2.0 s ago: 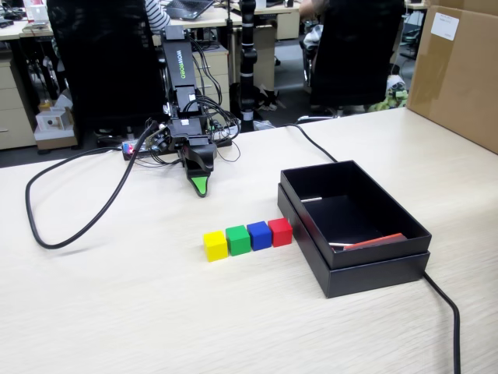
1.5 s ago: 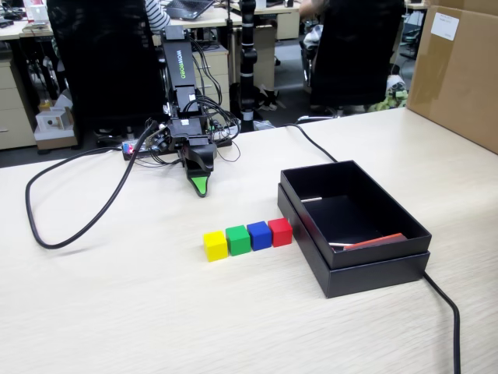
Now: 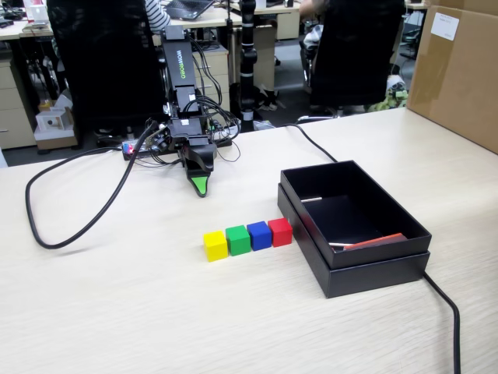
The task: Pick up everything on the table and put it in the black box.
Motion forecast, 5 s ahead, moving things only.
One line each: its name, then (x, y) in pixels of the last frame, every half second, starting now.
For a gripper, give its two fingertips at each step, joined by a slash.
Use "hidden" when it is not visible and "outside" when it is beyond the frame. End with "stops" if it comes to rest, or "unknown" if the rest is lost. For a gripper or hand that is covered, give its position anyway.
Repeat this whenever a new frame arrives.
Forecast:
yellow cube: (216, 245) (216, 245) (216, 245) (216, 245) (216, 245) (215, 245) (239, 225) (298, 174) (336, 197) (335, 219) (336, 223)
black robot gripper: (202, 196)/(202, 196) (201, 195)/(210, 177) (200, 181)/(205, 177) (209, 210)/(215, 219) (216, 234)/(222, 251) (214, 243)/(220, 262) (234, 228)/(241, 239) (289, 183)/(310, 184) (327, 203)/(352, 194) (324, 219)/(348, 215) (287, 217)/(309, 220)

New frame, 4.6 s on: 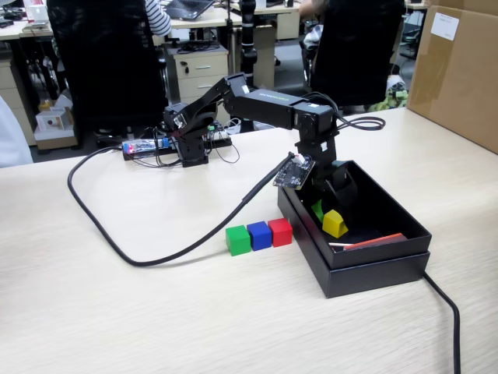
green cube: (238, 240) (238, 240) (238, 240) (238, 240) (243, 230) (274, 186) (335, 185) (342, 202) (345, 213) stops
black robot gripper: (323, 222)/(347, 219) (278, 215)/(300, 220) (233, 209)/(252, 221) (232, 235)/(246, 254) (237, 232)/(247, 246) (264, 191)/(281, 196) (326, 188)/(346, 192) (332, 199)/(352, 205) (335, 194)/(377, 189) (271, 192)/(297, 195) (256, 220)/(277, 236)

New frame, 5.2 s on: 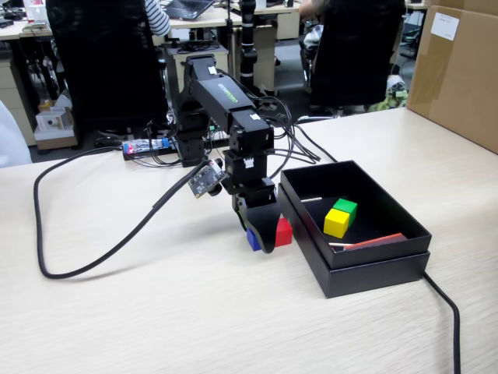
blue cube: (259, 235) (259, 237) (258, 238) (258, 238) (258, 238) (258, 238) (279, 203) (320, 175) (342, 185) (346, 195) (347, 196)
black robot gripper: (250, 231)/(268, 252) (249, 219)/(263, 232) (247, 206)/(264, 214) (240, 216)/(258, 230) (246, 229)/(261, 245) (252, 241)/(262, 256) (270, 208)/(285, 216) (310, 177)/(330, 184) (332, 185)/(353, 191) (331, 179)/(367, 173) (312, 191)/(346, 190)

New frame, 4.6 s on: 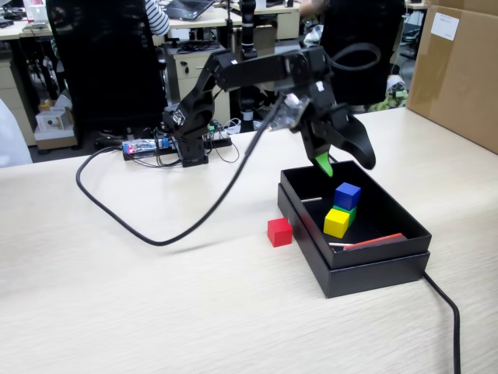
red cube: (280, 232) (280, 232) (280, 232) (279, 231) (291, 186) (325, 190) (335, 202) (336, 209) stops
black robot gripper: (330, 176)/(370, 168) (308, 195)/(340, 195) (285, 214)/(310, 223) (269, 230)/(285, 244) (279, 191)/(297, 196) (315, 192)/(336, 198) (324, 204)/(349, 208) (320, 198)/(352, 196) (276, 170)/(306, 160) (220, 160)/(232, 149) (215, 175)/(222, 169)

